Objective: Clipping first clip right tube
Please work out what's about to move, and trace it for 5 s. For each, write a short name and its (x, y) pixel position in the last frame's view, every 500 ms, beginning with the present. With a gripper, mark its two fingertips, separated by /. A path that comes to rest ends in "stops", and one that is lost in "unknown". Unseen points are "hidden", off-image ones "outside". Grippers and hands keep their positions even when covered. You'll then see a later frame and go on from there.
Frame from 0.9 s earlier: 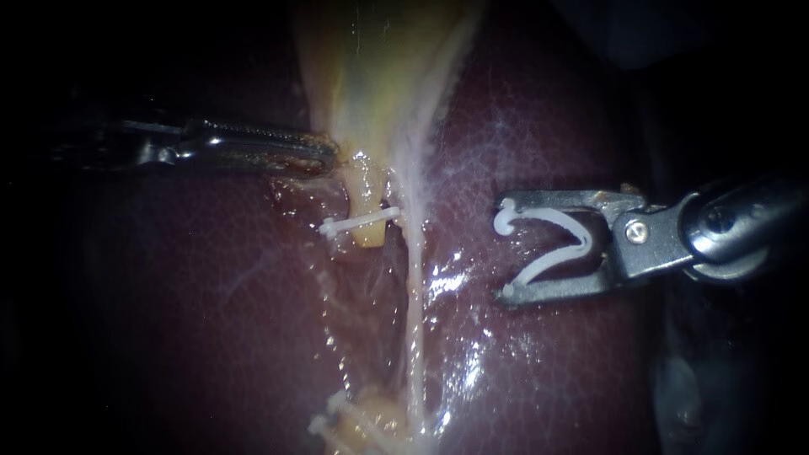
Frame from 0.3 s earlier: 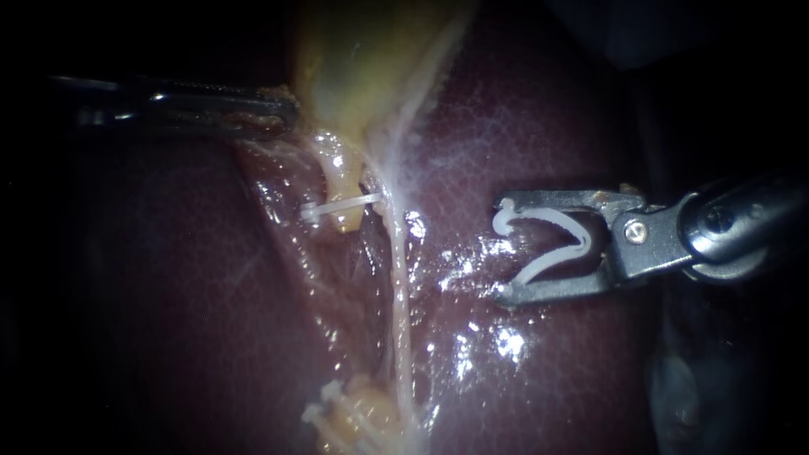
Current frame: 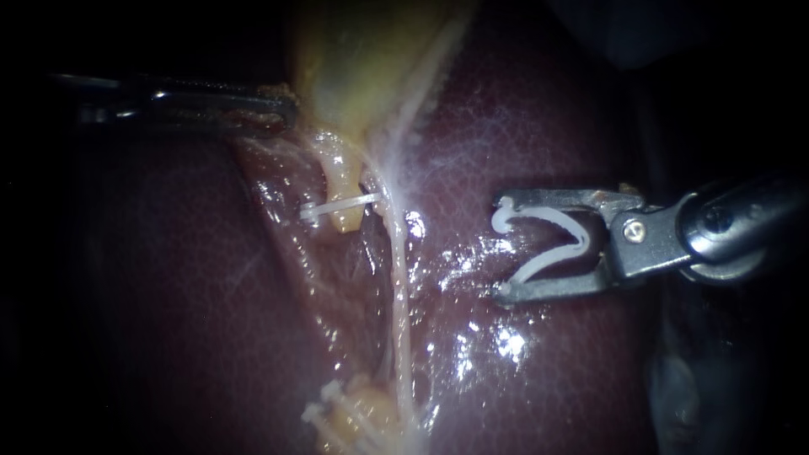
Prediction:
white surgical clip: (541, 244) (503, 288) (470, 324) (448, 332) (425, 338) (403, 353) (398, 363) (397, 369) (391, 370) (384, 370) (379, 370)
right gripper: (497, 201)/(496, 297) (460, 250)/(458, 344) (432, 289)/(429, 369) (411, 306)/(408, 379) (386, 315)/(386, 385) (365, 335)/(368, 401) (357, 346)/(367, 415) (352, 356)/(366, 423) (343, 365)/(351, 413) (334, 373)/(337, 403) (327, 380)/(325, 396)

